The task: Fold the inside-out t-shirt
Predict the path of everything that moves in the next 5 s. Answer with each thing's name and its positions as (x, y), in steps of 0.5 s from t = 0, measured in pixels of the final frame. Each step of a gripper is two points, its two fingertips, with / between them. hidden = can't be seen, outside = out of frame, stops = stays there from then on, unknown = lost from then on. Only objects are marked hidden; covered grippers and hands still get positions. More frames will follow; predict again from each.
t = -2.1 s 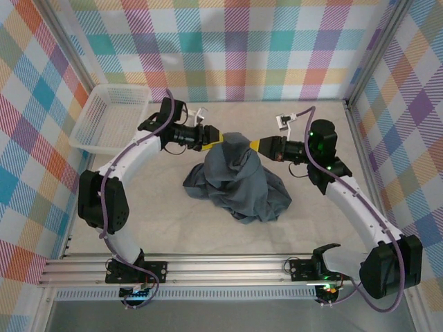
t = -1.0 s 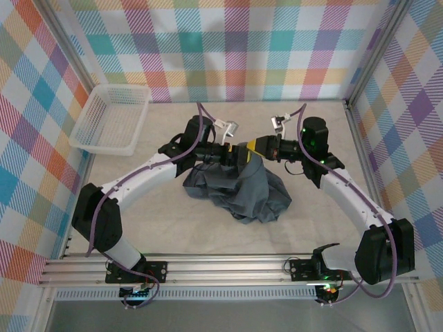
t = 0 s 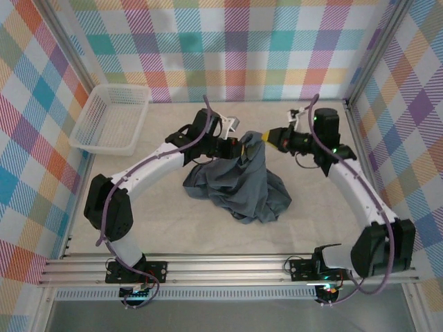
dark grey t-shirt: (241, 184) (241, 185) (241, 185) (241, 185) (240, 185) (240, 186) (241, 187) (243, 189) (239, 190) (236, 190) (231, 185)
robot's left gripper: (242, 150)/(242, 150) (244, 143)/(244, 143) (245, 145)/(245, 145) (245, 145)/(245, 145) (235, 138)/(235, 138) (220, 148)/(229, 147) (233, 169)/(245, 173) (198, 167)/(199, 167) (158, 190)/(170, 183) (231, 173)/(246, 174) (173, 168)/(175, 168)
robot's right gripper: (263, 138)/(263, 138) (266, 149)/(270, 152) (261, 159)/(273, 154) (251, 158)/(262, 149) (254, 148)/(254, 148) (246, 147)/(246, 147) (246, 144)/(246, 144) (226, 167)/(228, 167) (255, 152)/(267, 156) (261, 178)/(267, 180) (281, 145)/(281, 145)

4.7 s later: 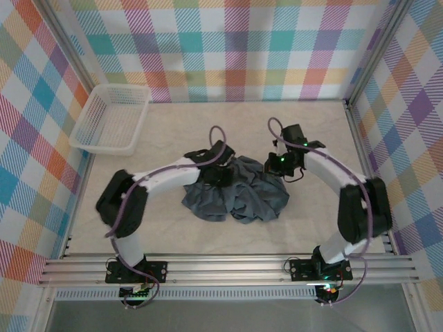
dark grey t-shirt: (235, 190) (228, 181) (228, 185) (228, 188) (231, 185) (238, 179) stops
robot's left gripper: (225, 180)/(225, 180) (158, 186)/(169, 182) (208, 163)/(222, 162) (217, 185)/(228, 186) (192, 211)/(192, 211) (199, 182)/(205, 181) (242, 164)/(254, 164) (244, 152)/(244, 152) (240, 152)/(241, 152) (236, 143)/(236, 143) (219, 140)/(227, 139)
robot's right gripper: (266, 171)/(266, 171) (277, 152)/(277, 152) (281, 199)/(288, 206) (245, 162)/(258, 163) (257, 151)/(257, 151) (257, 134)/(257, 134) (253, 132)/(253, 132) (263, 128)/(267, 132) (251, 170)/(266, 159) (241, 155)/(241, 155) (240, 144)/(241, 144)

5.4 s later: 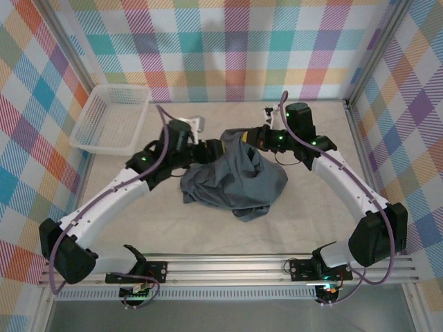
robot's left gripper: (208, 147)/(221, 147) (238, 156)/(251, 156) (246, 156)/(262, 158) (248, 147)/(248, 147) (250, 149)/(250, 149) (250, 151)/(250, 151) (211, 154)/(217, 153) (229, 145)/(236, 149) (247, 153)/(249, 154) (247, 137)/(247, 137) (250, 136)/(250, 136)
robot's right gripper: (243, 138)/(244, 138) (250, 138)/(250, 138) (249, 138)/(249, 139) (262, 140)/(262, 140) (274, 140)/(283, 145) (260, 147)/(265, 145) (261, 136)/(262, 136) (258, 134)/(258, 134) (257, 136)/(257, 136) (256, 143)/(262, 144) (256, 159)/(268, 148)

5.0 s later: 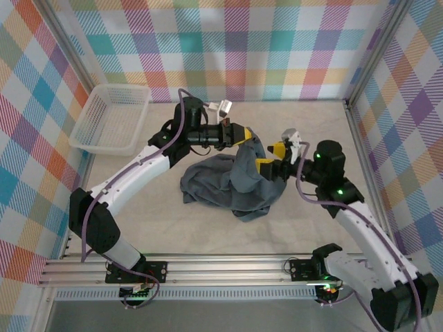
robot's left gripper: (250, 136)/(250, 136) (229, 131)/(229, 131) (214, 135)/(220, 132) (236, 133)/(245, 130) (235, 140)/(235, 140) (234, 136)/(234, 136) (210, 141)/(218, 140) (212, 161)/(222, 158) (218, 162)/(225, 156) (221, 149)/(221, 149) (223, 139)/(223, 139)
robot's right gripper: (257, 160)/(268, 148) (247, 146)/(247, 146) (246, 150)/(246, 150) (243, 153)/(243, 153) (241, 159)/(246, 153) (240, 156)/(240, 156) (241, 151)/(241, 151) (239, 151)/(239, 151) (239, 152)/(239, 152) (243, 149)/(243, 149) (255, 148)/(260, 149)

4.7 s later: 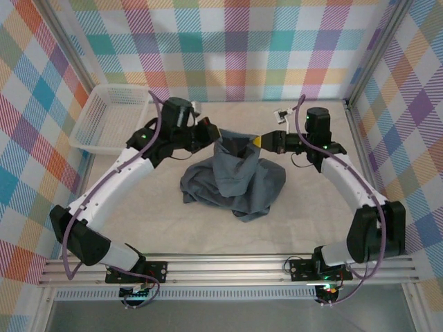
robot's left gripper: (219, 135)/(220, 135) (225, 142)/(225, 142) (226, 144)/(226, 144) (226, 144)/(226, 144) (226, 144)/(226, 144) (227, 143)/(227, 143) (226, 143)/(227, 143) (226, 143)/(227, 143) (226, 144)/(226, 144) (223, 145)/(223, 145) (201, 148)/(201, 148)
robot's right gripper: (253, 142)/(254, 142) (249, 154)/(258, 150) (235, 156)/(245, 144) (228, 144)/(239, 131) (249, 144)/(257, 139) (250, 150)/(259, 147) (232, 149)/(237, 144) (228, 151)/(236, 143) (232, 150)/(239, 144) (247, 150)/(254, 146) (253, 155)/(254, 155)

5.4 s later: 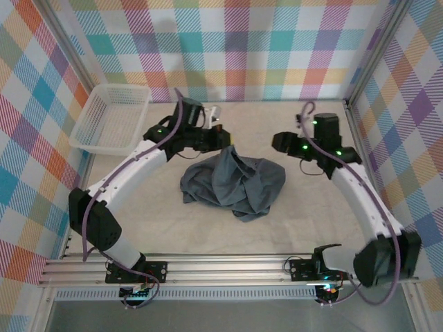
dark grey t-shirt: (234, 183) (242, 190) (243, 188) (237, 185) (216, 180) (211, 179) (210, 179) (209, 177) (205, 170) (201, 146) (197, 120)
robot's left gripper: (232, 142)/(233, 142) (279, 165)/(287, 168) (199, 167)/(215, 166) (186, 180)/(186, 180) (164, 157)/(164, 157) (166, 153)/(166, 153) (167, 154)/(167, 154) (167, 155)/(167, 155) (156, 148)/(156, 148) (139, 78)/(139, 78) (139, 4)/(139, 4)
robot's right gripper: (272, 141)/(282, 143) (308, 129)/(325, 135) (289, 170)/(304, 177) (288, 179)/(305, 189) (266, 193)/(279, 196) (247, 216)/(255, 214) (244, 221)/(255, 217) (246, 225)/(251, 222) (271, 165)/(271, 165) (291, 128)/(291, 128) (319, 101)/(319, 101)

